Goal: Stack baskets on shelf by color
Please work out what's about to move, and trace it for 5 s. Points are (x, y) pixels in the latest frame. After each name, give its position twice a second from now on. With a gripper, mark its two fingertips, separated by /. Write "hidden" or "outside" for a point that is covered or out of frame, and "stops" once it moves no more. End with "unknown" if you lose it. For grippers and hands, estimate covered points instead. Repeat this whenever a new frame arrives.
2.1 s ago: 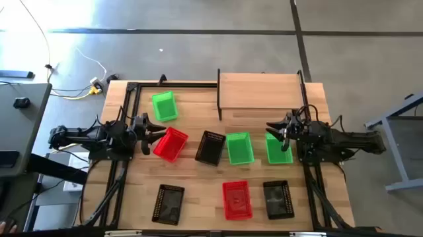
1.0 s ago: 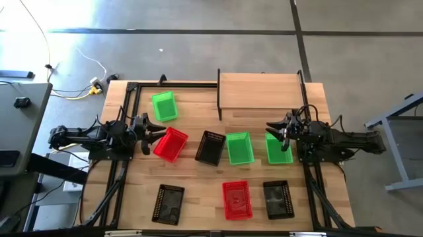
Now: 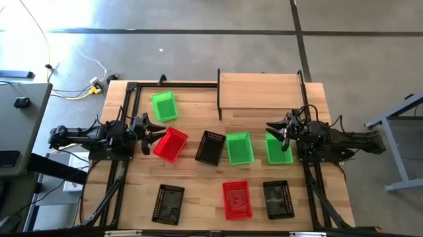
robot's left gripper: (167, 129)/(167, 133) (167, 129)/(167, 133) (163, 122)/(163, 125) (159, 111)/(158, 117) (185, 119)/(185, 127) (207, 134)/(206, 142) (207, 152)/(206, 160) (206, 158)/(204, 166) (204, 156)/(203, 163) (203, 159)/(203, 160) (210, 156)/(210, 156)

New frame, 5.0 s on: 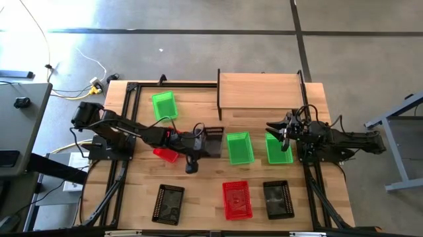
black plastic basket: (211, 142) (220, 126) (226, 97) (224, 77) (224, 72) (228, 74) (231, 76) (231, 83) (230, 89) stops
robot's left gripper: (210, 156)/(210, 156) (220, 145)/(220, 145) (226, 110)/(226, 110) (225, 91)/(225, 91) (224, 86)/(224, 86) (226, 78)/(226, 78) (233, 89)/(233, 89) (234, 101)/(234, 101) (230, 104)/(230, 104) (229, 101)/(229, 102) (229, 99)/(229, 103)
robot's right gripper: (265, 129)/(266, 125) (265, 129)/(266, 125) (265, 129)/(266, 125) (265, 128)/(266, 125) (266, 126)/(267, 123) (269, 121)/(269, 119) stops

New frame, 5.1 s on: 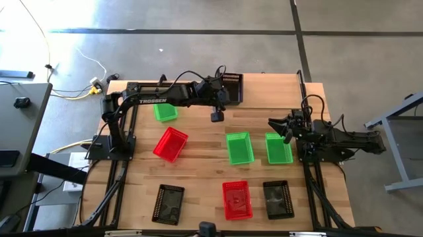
robot's left gripper: (229, 99)/(229, 103) (227, 96)/(228, 104) (223, 93)/(225, 101) (215, 90)/(218, 98) (213, 93)/(216, 101) stops
robot's right gripper: (268, 122)/(268, 120) (268, 122)/(268, 120) (271, 122)/(271, 119) (272, 137)/(272, 134) (280, 154)/(281, 150) (280, 163)/(280, 158) (276, 166)/(276, 161) (278, 165)/(279, 162) (275, 164)/(275, 164) (279, 160)/(279, 160) (279, 159)/(279, 159)

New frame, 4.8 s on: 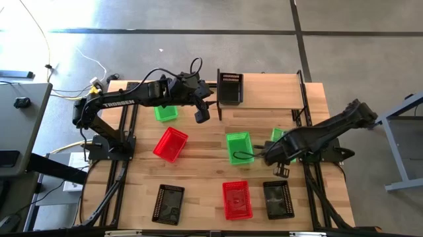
green plastic basket: (283, 145) (277, 137) (279, 116) (280, 99) (285, 95) (289, 90) stops
robot's left gripper: (214, 93)/(216, 101) (214, 93)/(216, 101) (213, 93)/(216, 101) (213, 95)/(215, 103) (213, 95)/(215, 103) (213, 95)/(215, 103) (213, 95)/(215, 103) (213, 95)/(215, 103) (213, 95)/(215, 103) (213, 95)/(215, 103) (207, 100)/(209, 108)
robot's right gripper: (280, 159)/(280, 159) (275, 150)/(275, 150) (278, 132)/(278, 132) (280, 114)/(280, 114) (288, 107)/(288, 107) (290, 107)/(290, 107) (291, 104)/(291, 104) (288, 104)/(288, 104) (288, 105)/(288, 103) (286, 105)/(286, 101) (282, 101)/(283, 97)

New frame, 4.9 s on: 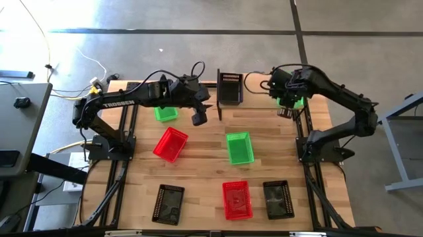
red plastic basket: (171, 144) (171, 144) (171, 144) (171, 144) (171, 144) (171, 145) (174, 142) (183, 133) (192, 125) (197, 124) (199, 128)
robot's left gripper: (210, 97)/(212, 105) (196, 114)/(196, 122) (178, 124)/(178, 131) (165, 127)/(169, 133) (158, 132)/(164, 136) (159, 136)/(164, 140) (161, 140)/(165, 142) (169, 138)/(169, 138) (183, 123)/(183, 123) (187, 121)/(187, 121) (189, 129)/(189, 129)
robot's right gripper: (283, 101)/(284, 97) (276, 102)/(278, 99) (272, 112)/(274, 109) (270, 119)/(271, 115) (269, 120)/(270, 116) (267, 120)/(268, 116) (266, 120)/(268, 116) (264, 122)/(265, 118) (248, 127)/(247, 123) (226, 146)/(224, 142) (210, 155)/(209, 151)

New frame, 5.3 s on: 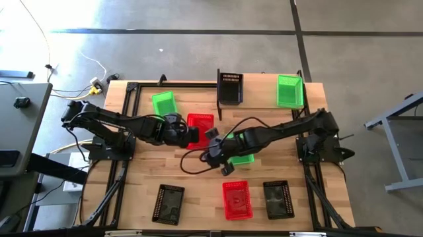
red plastic basket: (200, 131) (202, 130) (203, 130) (205, 134) (212, 137) (215, 137) (217, 133) (222, 128) (235, 113) (243, 103) (252, 93)
robot's left gripper: (190, 131)/(190, 131) (192, 131)/(192, 131) (193, 132)/(193, 132) (191, 133)/(195, 134) (190, 128)/(195, 132) (190, 116)/(194, 121) (192, 117)/(195, 123) (188, 109)/(191, 114) stops
robot's right gripper: (207, 156)/(205, 152) (206, 150)/(205, 146) (208, 146)/(208, 145) (209, 150)/(209, 150) (217, 152)/(217, 152) (218, 151)/(218, 151) (217, 148)/(217, 148) (221, 147)/(221, 147) (235, 131)/(235, 131) (256, 107)/(256, 107) (262, 104)/(262, 104)

